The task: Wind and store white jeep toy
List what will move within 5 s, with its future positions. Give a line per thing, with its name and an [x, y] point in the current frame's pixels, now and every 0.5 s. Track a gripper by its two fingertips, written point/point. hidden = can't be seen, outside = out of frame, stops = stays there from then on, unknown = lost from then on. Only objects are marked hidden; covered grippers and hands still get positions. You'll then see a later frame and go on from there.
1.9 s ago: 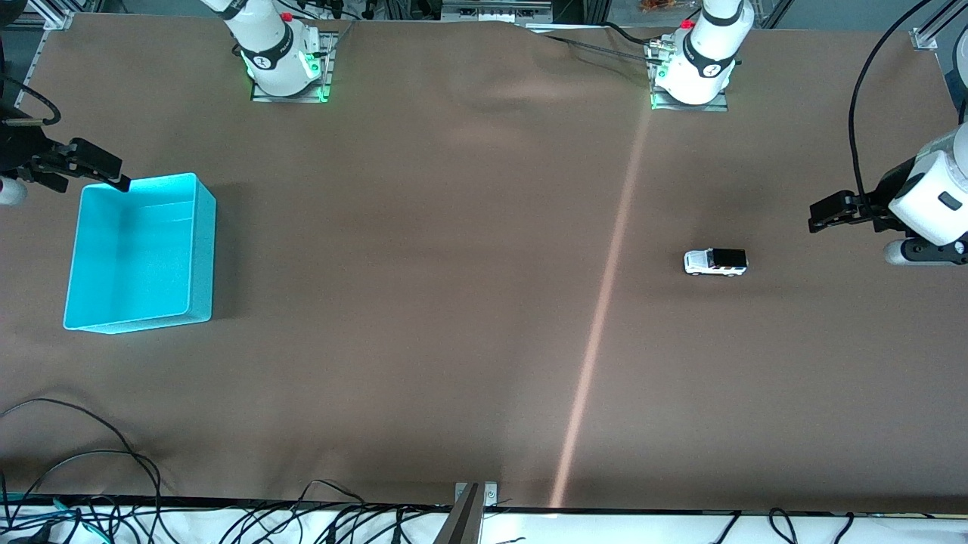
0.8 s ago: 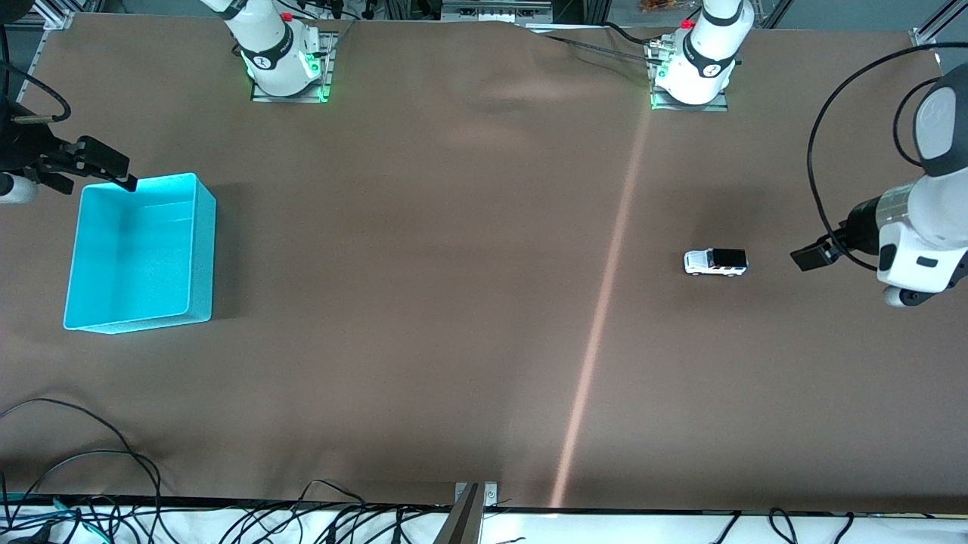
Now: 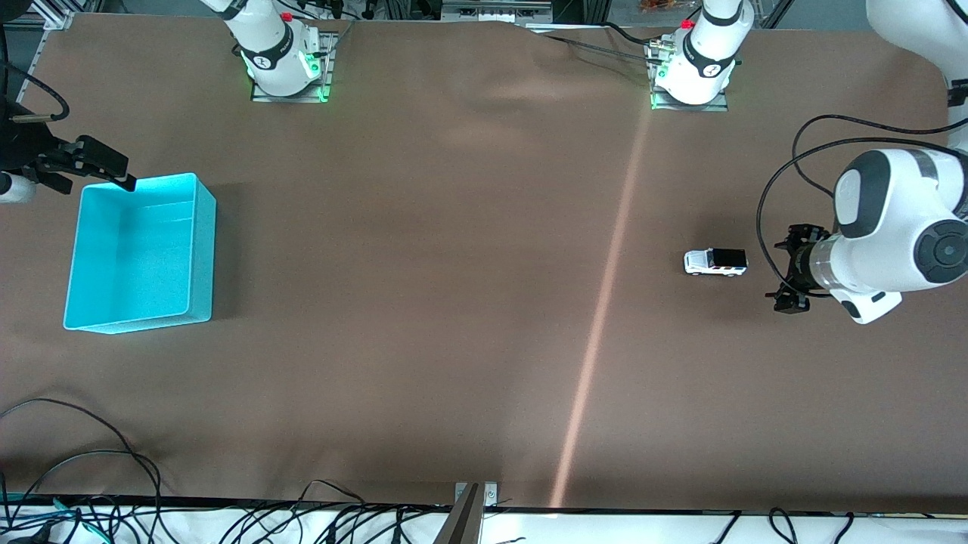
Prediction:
white toy jeep: [715, 261] [715, 261] [715, 261] [715, 261] [704, 266] [663, 265] [635, 263] [633, 265] [659, 269] [690, 274] [710, 277]
robot's left gripper: [768, 295]/[776, 250] [742, 290]/[740, 249] [732, 278]/[729, 239] [726, 271]/[723, 244] [719, 272]/[718, 253] [672, 269]/[670, 249] [631, 269]/[629, 250] [640, 272]/[638, 253] [666, 277]/[665, 258] [701, 282]/[700, 263] [724, 285]/[722, 266]

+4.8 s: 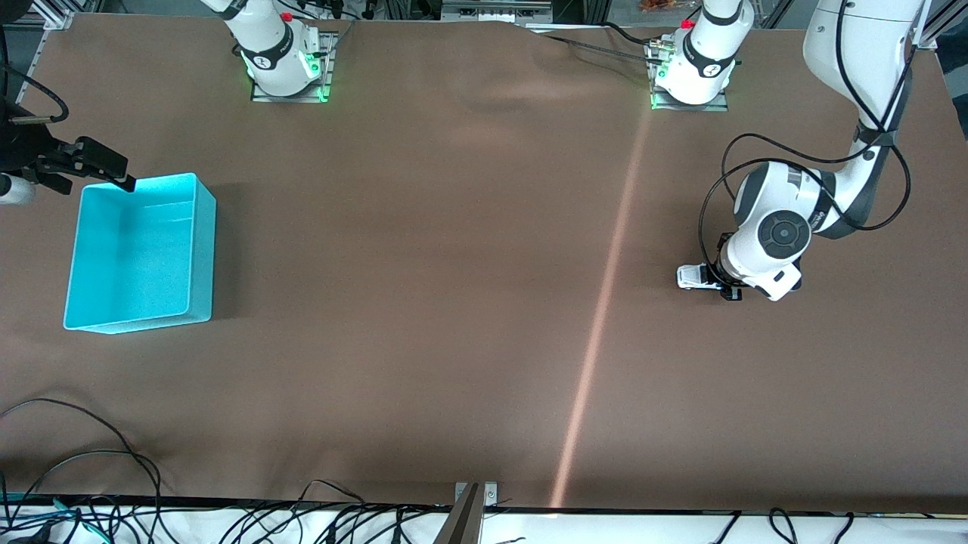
white toy jeep: [708, 277] [714, 277] [723, 278] [713, 277] [673, 275] [607, 271] [530, 268] [435, 263] [343, 260] [286, 259] [240, 258]
robot's left gripper: [719, 284]/[718, 265] [724, 285]/[723, 266] [736, 287]/[735, 267] [738, 300]/[738, 268] [768, 298]/[774, 256] [794, 306]/[818, 265] [796, 307]/[843, 281] [801, 303]/[854, 289] [814, 298]/[865, 287] [810, 268]/[863, 258] [801, 253]/[854, 244]

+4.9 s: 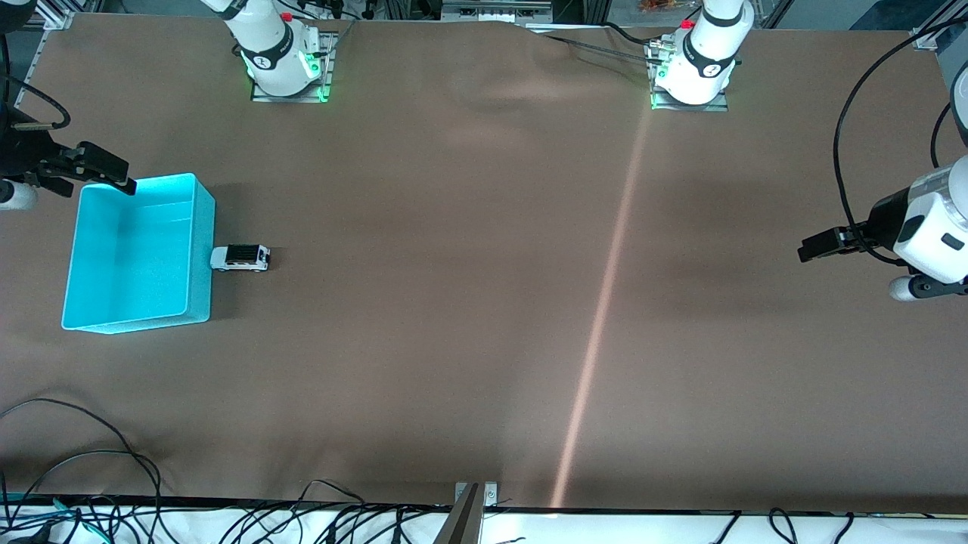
robot's right gripper: [73, 191]/[131, 189] [70, 194]/[127, 193] [75, 177]/[130, 178] [78, 178]/[132, 179] [134, 206]/[181, 218] [193, 210]/[229, 233] [222, 215]/[247, 243] [220, 224]/[238, 254] [226, 233]/[235, 265] [236, 239]/[241, 272] [239, 240]/[245, 271]

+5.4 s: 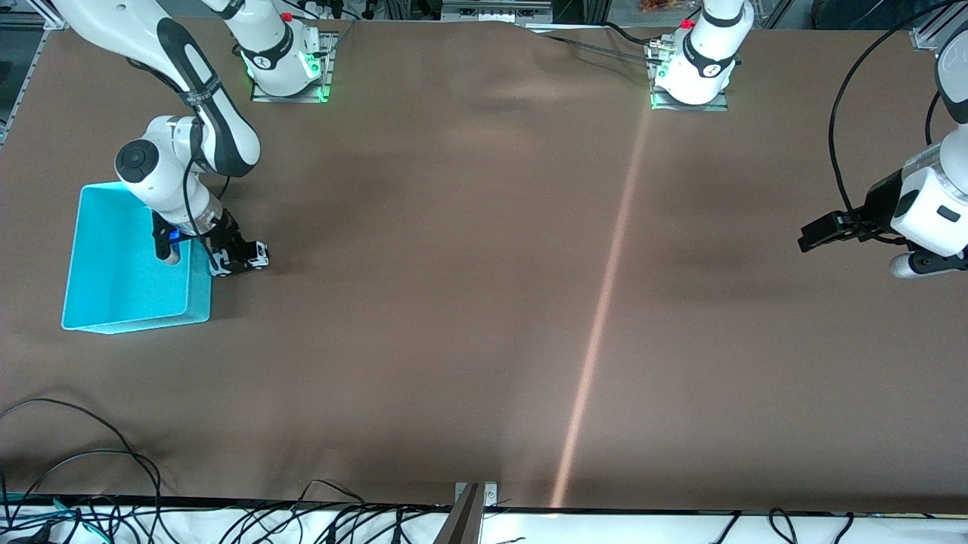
white toy jeep: [239, 258] [230, 252] [207, 236] [172, 224] [136, 212] [141, 221] stops
robot's right gripper: [242, 248]/[246, 267] [232, 240]/[236, 259] [211, 222]/[216, 242] [142, 207]/[157, 221] [129, 197]/[149, 205] [130, 207]/[151, 214] [135, 212]/[159, 223] [122, 206]/[157, 222] [76, 186]/[115, 203] [26, 150]/[72, 165] [61, 137]/[112, 156]

